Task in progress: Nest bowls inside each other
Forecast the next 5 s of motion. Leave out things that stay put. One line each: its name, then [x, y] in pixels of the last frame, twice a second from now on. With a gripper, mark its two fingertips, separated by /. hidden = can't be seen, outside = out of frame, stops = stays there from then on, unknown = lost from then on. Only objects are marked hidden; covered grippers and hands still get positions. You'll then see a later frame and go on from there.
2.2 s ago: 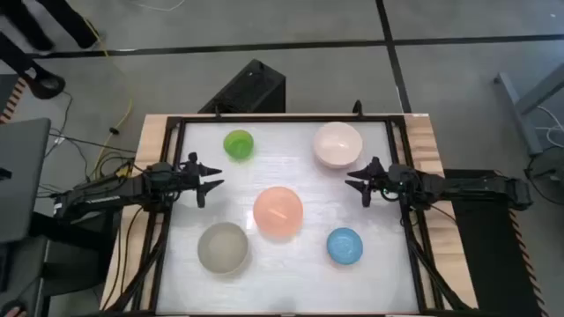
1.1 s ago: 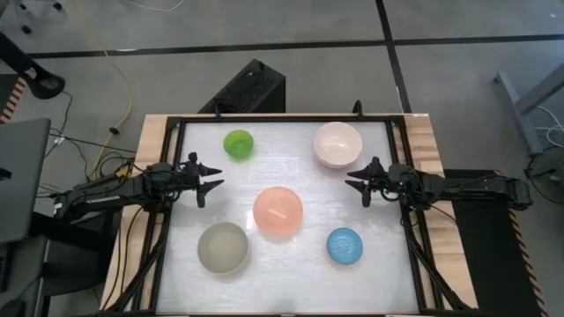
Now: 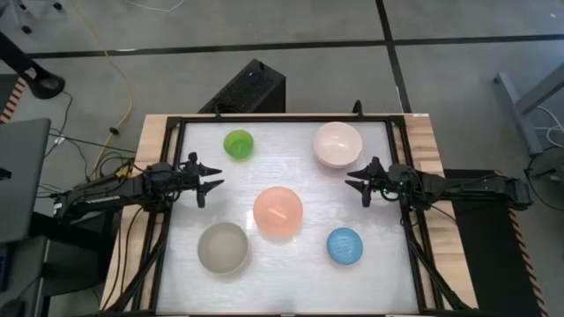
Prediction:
orange bowl: [278, 211] [278, 211] [278, 211] [278, 211] [278, 211] [278, 211] [278, 211] [277, 213] [277, 216] [290, 203] [311, 176]
right gripper: [346, 173]/[345, 181] [346, 173]/[345, 181] [346, 173]/[344, 180] [345, 171]/[343, 178] [335, 173]/[335, 180] [300, 174]/[297, 187] [286, 180]/[281, 194] [286, 186]/[282, 195] [288, 192]/[286, 195] [305, 181]/[303, 185] [328, 159]/[327, 162]

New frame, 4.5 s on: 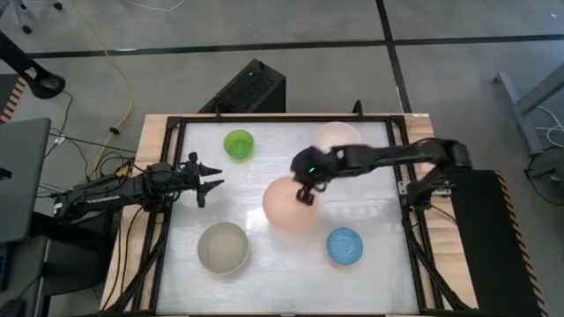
orange bowl: [290, 203] [311, 176] [332, 148] stops
right gripper: [305, 181]/[303, 185] [328, 159]/[327, 162] [351, 136]/[350, 139] [355, 132]/[355, 135] [355, 132]/[354, 136] [354, 133]/[353, 137] stops

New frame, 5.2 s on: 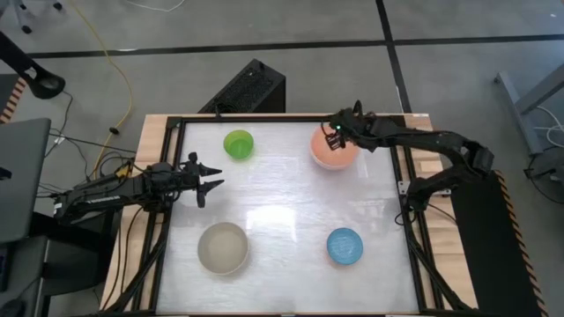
right gripper: [352, 131]/[350, 136] [352, 131]/[349, 136] [351, 131]/[348, 137] [352, 135]/[348, 141] [347, 135]/[343, 142] [342, 135]/[338, 144] [338, 138]/[335, 148] [335, 141]/[331, 152] [333, 143]/[329, 154] stops

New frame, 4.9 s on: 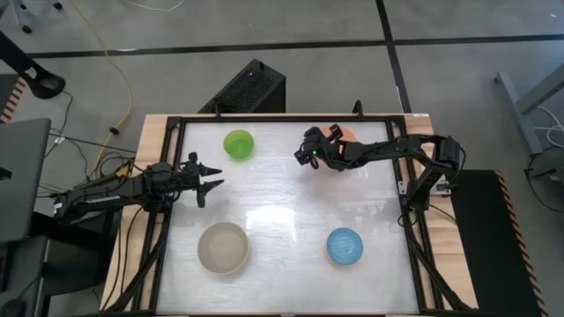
grey bowl: [223, 247] [223, 247] [223, 247] [223, 247] [223, 247] [223, 247] [223, 247] [227, 246] [240, 238] [267, 214] [312, 162]
right gripper: [331, 144]/[328, 156] [331, 144]/[327, 157] [328, 144]/[325, 157] [289, 162]/[293, 175] [248, 202]/[255, 215] [242, 219]/[237, 228] [245, 227]/[234, 233] [247, 230]/[241, 234] [258, 222]/[255, 224] [286, 196]/[283, 198] [335, 150]/[332, 153]

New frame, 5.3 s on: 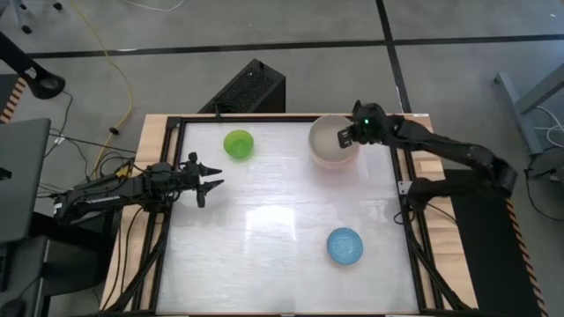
right gripper: [357, 130]/[354, 133] [356, 130]/[353, 133] [356, 131]/[354, 134] [357, 132]/[354, 134] [358, 132]/[353, 135] [359, 131]/[351, 136] [360, 132]/[351, 138] [360, 134]/[351, 141] [358, 136]/[350, 145] [350, 160]/[343, 170] [343, 203]/[335, 212]

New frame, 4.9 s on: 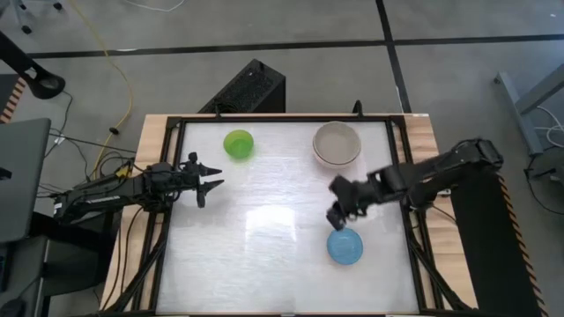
small blue bowl: [345, 246] [345, 246] [345, 246] [346, 245] [342, 224] [330, 173] [332, 142] stops
right gripper: [341, 199]/[334, 208] [353, 228]/[345, 237] [358, 230]/[350, 239] [357, 231]/[352, 236] [353, 211]/[350, 215] [344, 161]/[342, 164] [348, 135]/[346, 137] [352, 131]/[349, 134] [352, 132]/[350, 135] [354, 133]/[350, 136] [357, 134]/[351, 138]

